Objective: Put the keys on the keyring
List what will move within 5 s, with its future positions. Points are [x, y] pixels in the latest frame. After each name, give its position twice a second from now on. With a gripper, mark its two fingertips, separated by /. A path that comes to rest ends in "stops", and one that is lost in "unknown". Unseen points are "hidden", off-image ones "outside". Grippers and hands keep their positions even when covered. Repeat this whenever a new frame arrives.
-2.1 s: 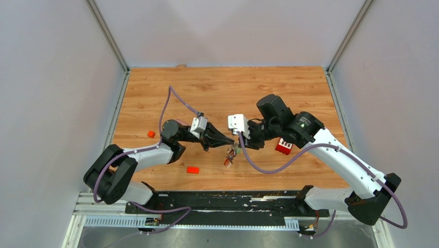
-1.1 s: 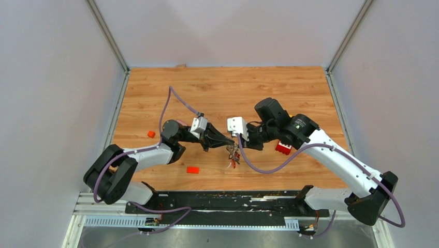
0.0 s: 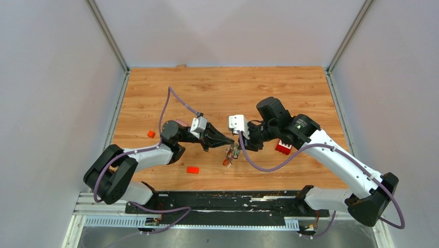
keyring with keys and tags: [231, 154] [231, 153] [232, 153] [232, 152] [233, 150] [234, 150] [233, 153] [234, 157] [235, 162] stops
robot's left gripper: [234, 142]/[234, 142] [234, 142]/[234, 142] [234, 141]/[234, 141] [234, 141]/[234, 141] [236, 132]/[236, 141] [235, 135]/[234, 139] [236, 137]/[236, 141] [236, 140]/[236, 145] [234, 144]/[233, 151] [233, 149]/[233, 156] [236, 151]/[235, 158]
robot's right gripper: [238, 148]/[238, 142] [236, 145]/[236, 140] [235, 143]/[235, 141] [236, 142]/[236, 142] [240, 142]/[240, 141] [240, 141]/[240, 140] [239, 145]/[239, 145] [237, 146]/[237, 145] [240, 155]/[240, 154] stops

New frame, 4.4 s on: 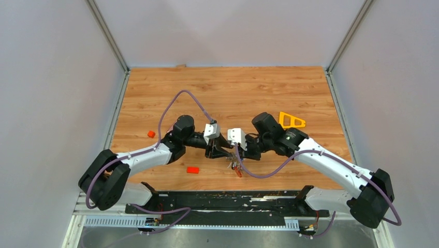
robot's left gripper: [233, 148]/[233, 155] [236, 151]/[235, 157] [237, 153]/[236, 157] stops

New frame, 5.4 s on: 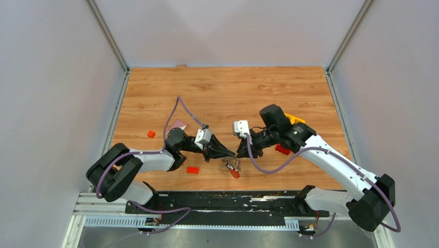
keyring with keys and tags: [232, 166] [232, 165] [236, 161] [236, 160] [237, 160] [235, 162] [235, 162] [235, 159] stops
robot's left gripper: [235, 155]/[235, 155] [235, 153]/[235, 153] [237, 150]/[237, 150] [237, 151]/[237, 151] [236, 151]/[236, 151] [236, 151]/[236, 151] [236, 152]/[236, 152] [236, 150]/[236, 150] [237, 147]/[237, 150] stops

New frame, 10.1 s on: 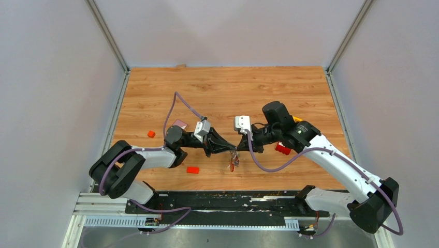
robot's right gripper: [237, 149]/[237, 148] [239, 147]/[239, 146] [239, 145]/[239, 144] [240, 145]/[240, 145] [240, 146]/[240, 145] [240, 146]/[240, 144] [244, 146]/[245, 139] [243, 152]/[243, 146] [240, 151]/[240, 150] [240, 152]/[240, 148] [239, 149]/[239, 146]

